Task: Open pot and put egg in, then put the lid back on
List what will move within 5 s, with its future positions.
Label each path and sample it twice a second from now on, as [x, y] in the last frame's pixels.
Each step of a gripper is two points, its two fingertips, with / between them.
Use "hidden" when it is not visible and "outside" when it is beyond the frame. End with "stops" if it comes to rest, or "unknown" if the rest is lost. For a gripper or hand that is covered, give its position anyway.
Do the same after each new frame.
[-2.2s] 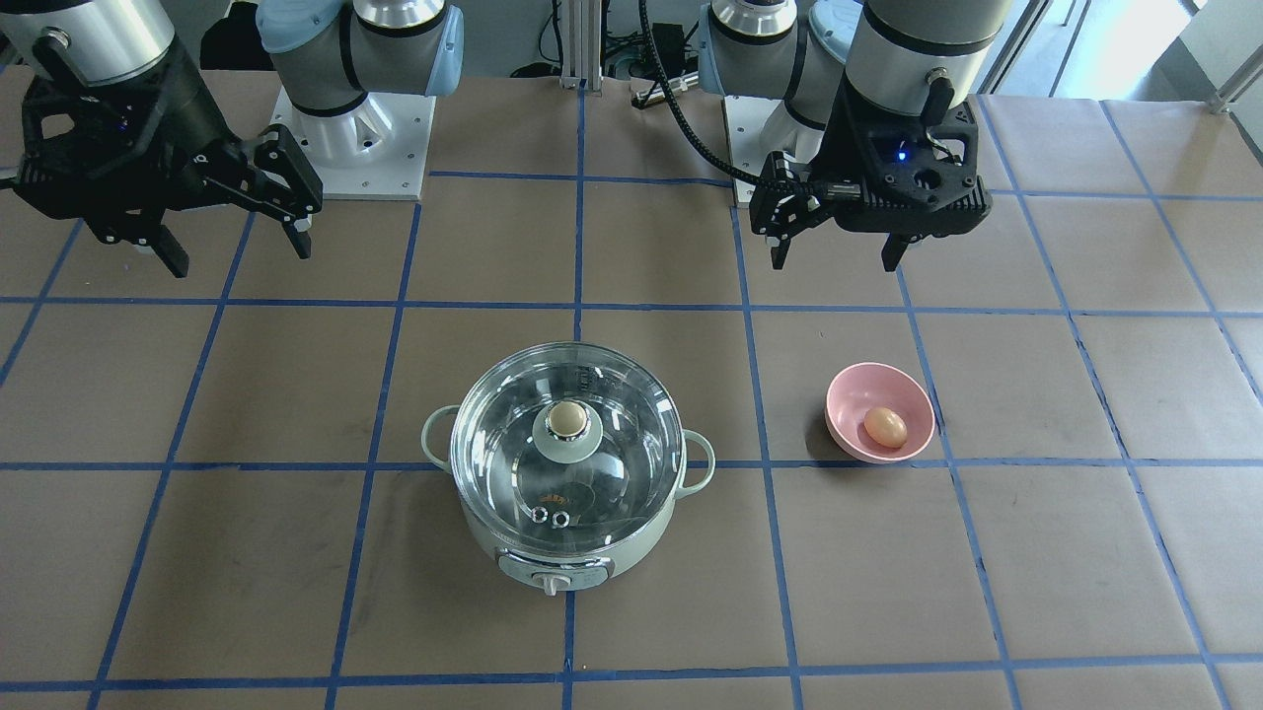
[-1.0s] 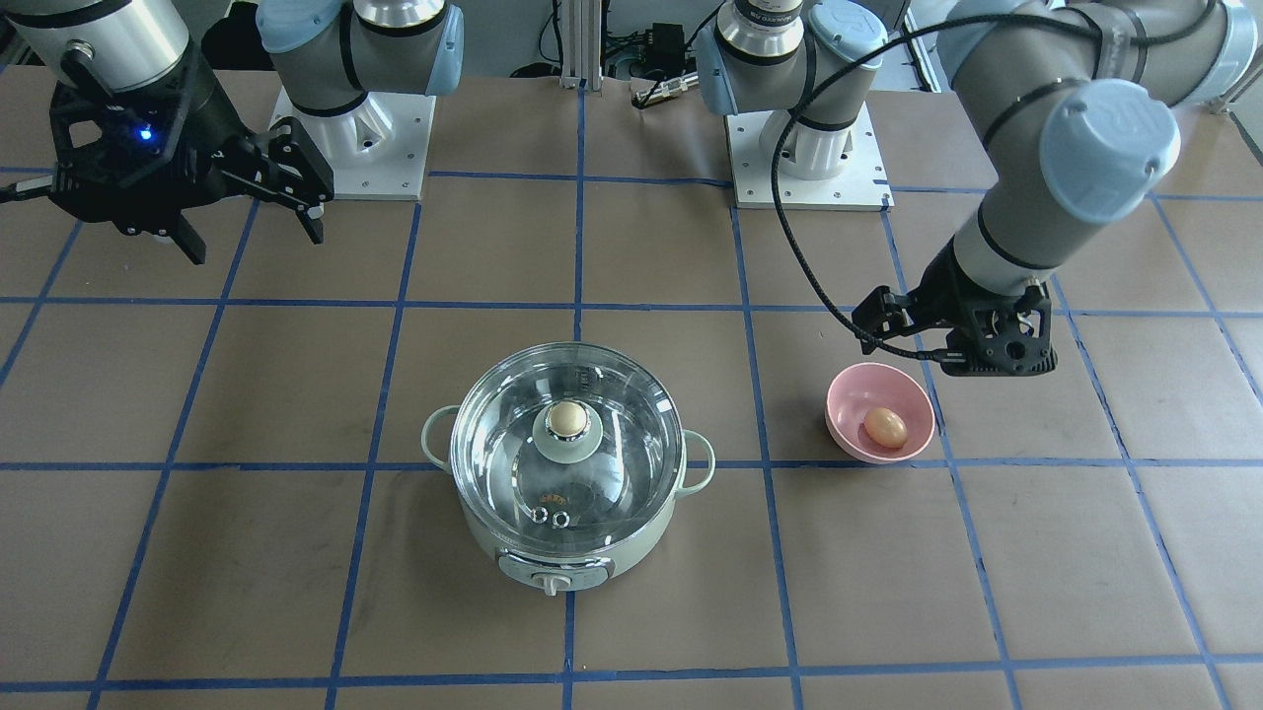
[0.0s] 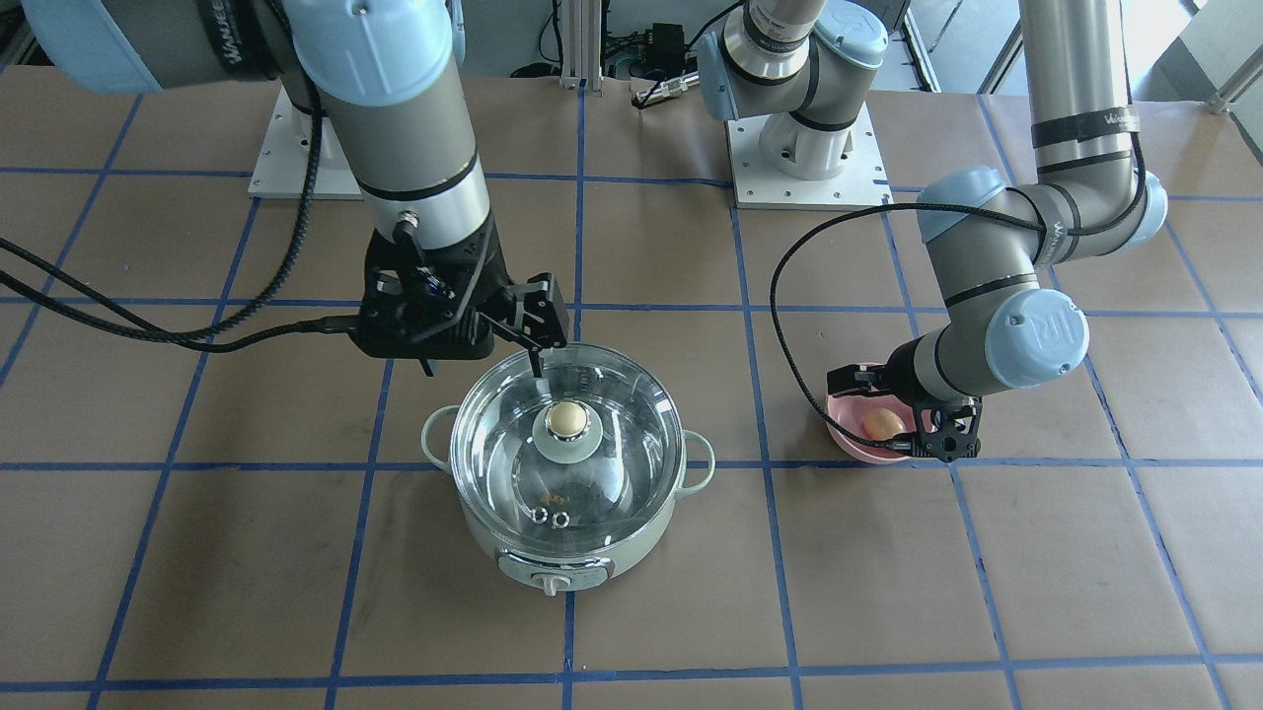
glass pot lid: [566, 444] [566, 444] [566, 444] [566, 444] [538, 433] [499, 420] [363, 411] [227, 402] [151, 397] [124, 394] [98, 391]
brown egg: [884, 426] [884, 426] [884, 427] [886, 429] [884, 433] [882, 436] [877, 440] [872, 444] [872, 448] [876, 452] [880, 457]
robot's left gripper: [899, 391]/[835, 391] [901, 407]/[837, 407] [901, 414]/[837, 413] [901, 419]/[838, 418] [898, 421]/[839, 421] [889, 424]/[840, 423] [882, 429]/[844, 428] [875, 429]/[858, 429] [886, 420]/[858, 420] [902, 428]/[844, 428] [897, 443]/[845, 443]
robot's right gripper: [531, 369]/[433, 366] [601, 434]/[512, 424] [605, 450]/[526, 440] [592, 449]/[540, 442] [589, 443]/[545, 438] [518, 415]/[468, 411] [362, 395]/[308, 395] [231, 382]/[172, 385] [139, 387]/[78, 389] [94, 375]/[32, 377] [98, 376]/[36, 380]

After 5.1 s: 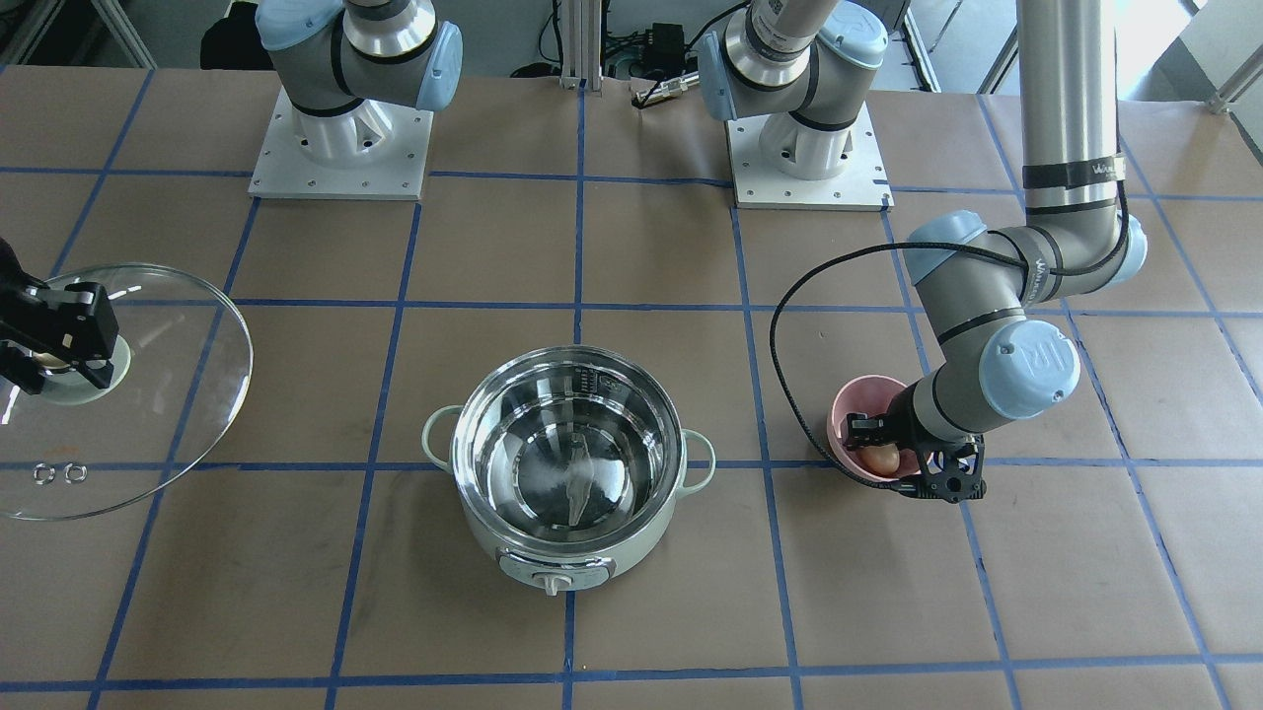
brown egg: [880, 458] [882, 437] [883, 416] [824, 420] [707, 446] [594, 471] [582, 474] [571, 477] [559, 479] [532, 468] [507, 458]
robot's left gripper: [889, 444]/[848, 444] [882, 446]/[850, 446] [890, 426]/[857, 426] [856, 398]/[819, 396] [725, 416]/[683, 412] [612, 462]/[572, 457] [598, 474]/[561, 469] [585, 467]/[550, 462] [597, 458]/[531, 448] [626, 385]/[543, 372] [734, 259]/[645, 250]

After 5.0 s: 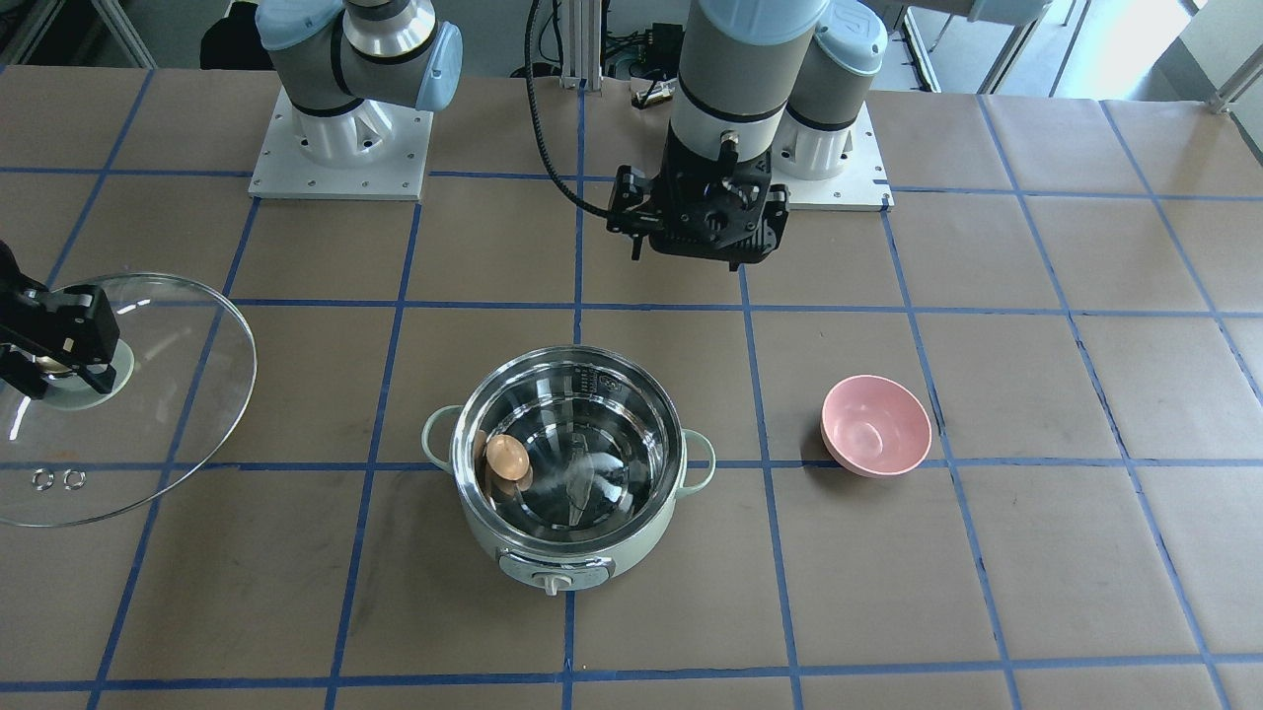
glass pot lid: [95, 398] [101, 398] [197, 414] [321, 435] [443, 456] [489, 453] [535, 451] [559, 448] [565, 445] stops
robot's left gripper: [727, 267]/[638, 257] [832, 225]/[739, 224] [850, 223]/[757, 224] stops
robot's right gripper: [101, 381]/[40, 385] [104, 382]/[43, 385] [159, 394]/[101, 392] [280, 425]/[226, 420] [458, 447]/[409, 437] [543, 448]/[498, 436] [560, 455]/[517, 442] [576, 449]/[532, 441] [588, 441]/[545, 432] stops

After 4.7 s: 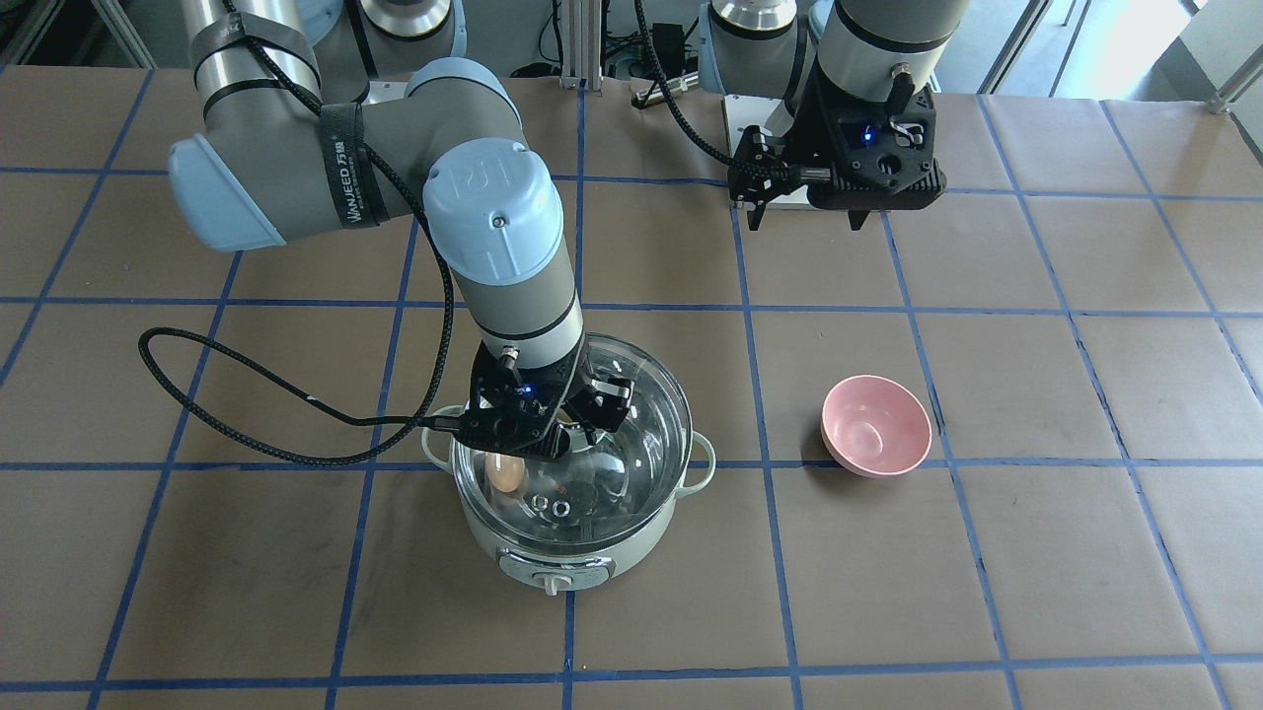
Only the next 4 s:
robot's right gripper: [590, 438]/[547, 430] [587, 437]/[544, 430] [585, 436]/[543, 430] [586, 438]/[541, 432] [585, 442]/[534, 436] [502, 400]/[438, 394] [364, 279]/[255, 273] [353, 261]/[245, 256] [354, 264]/[246, 259]

